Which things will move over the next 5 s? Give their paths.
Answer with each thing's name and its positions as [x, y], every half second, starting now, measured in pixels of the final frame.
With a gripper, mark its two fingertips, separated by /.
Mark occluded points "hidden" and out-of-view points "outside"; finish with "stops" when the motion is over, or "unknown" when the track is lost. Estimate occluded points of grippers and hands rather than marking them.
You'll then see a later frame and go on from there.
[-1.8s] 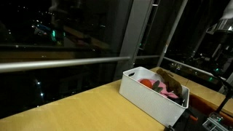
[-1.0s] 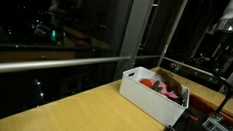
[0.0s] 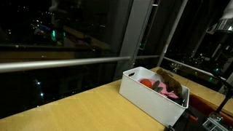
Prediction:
gripper: [208, 66]/[205, 66] [208, 66]/[205, 66] [208, 66]/[205, 66] [208, 67]/[205, 66] [203, 63]/[200, 63] [197, 59]/[195, 59] [196, 59]/[193, 59] [183, 61]/[179, 61] [173, 68]/[170, 71] [171, 77]/[167, 82] [171, 80]/[169, 84]

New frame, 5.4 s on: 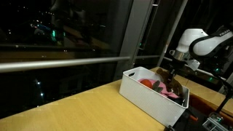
brown plush animal: [171, 83] [170, 66] [156, 54] [136, 59] [126, 64] [116, 89] [109, 102] stops
gripper: [170, 81]/[169, 83] [168, 65]/[168, 66] [155, 51]/[155, 52] [132, 60]/[131, 61] [125, 62]/[123, 64] [138, 58]/[135, 61] [154, 58]/[151, 60] [155, 65]/[152, 68] [155, 77]/[151, 81] [154, 89]/[150, 92] [153, 92]/[150, 94]

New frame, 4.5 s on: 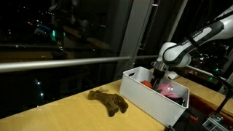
pink shirt: [160, 90] [161, 88] [162, 87] [161, 79] [157, 59] [146, 58] [127, 80] [113, 109] [104, 126] stops
gripper: [154, 89]/[150, 93] [153, 92]/[150, 94] [154, 91]/[153, 91] [161, 79]/[160, 80] [160, 50]/[160, 51] [152, 28]/[152, 29] [128, 57]/[128, 60] [126, 63]/[125, 66] [134, 55]/[131, 58] [152, 57]/[149, 60] [157, 71]/[155, 75]

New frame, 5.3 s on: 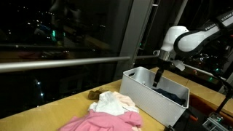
lilac checkered garment: hidden hidden hidden hidden hidden [155, 86] [152, 67] [144, 47] [131, 35] [116, 41] [104, 62]
cream knitted garment: hidden hidden hidden hidden hidden [168, 91] [166, 73] [164, 54] [160, 45] [148, 52] [133, 73]
dark navy garment: [169, 99] [169, 99] [169, 100] [169, 99] [169, 95] [169, 88] [165, 64] [165, 39] [164, 23] [152, 27] [137, 49]
gripper: [157, 81]/[155, 86] [157, 97]/[155, 103] [156, 103]/[154, 110] [155, 106]/[154, 109] [157, 100]/[157, 100] [163, 81]/[163, 81] [169, 51]/[169, 51] [169, 17]/[169, 17] outside outside [143, 8]/[143, 8]

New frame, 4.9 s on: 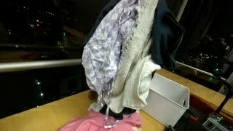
lilac checkered garment: [106, 51] [98, 92] [94, 117] stops
cream knitted garment: [135, 64] [130, 97] [127, 117] stops
dark navy garment: [140, 37] [128, 80] [121, 106] stops
gripper: [143, 2]/[143, 2] [147, 10]/[148, 10] [157, 16]/[156, 15] [155, 35]/[153, 37] [152, 55]/[149, 58] [153, 63]/[151, 65] [153, 63]/[151, 66] [148, 68]/[146, 71] [143, 79]/[141, 84] [138, 86]/[137, 91] [135, 90]/[134, 94]

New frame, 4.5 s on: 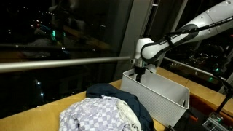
orange plush vegetable with green leaves: hidden hidden [138, 82] [137, 73] [124, 77] [115, 99] [110, 111] [107, 111] [87, 115] [79, 119] [78, 120]
gripper: [138, 85]/[137, 91] [135, 90]/[134, 95] [135, 86]/[135, 88] [134, 65]/[133, 67] [121, 63]/[121, 65] [107, 84]/[106, 87] [104, 91]/[100, 101] [106, 81]/[99, 98] [111, 73]/[107, 85] stops

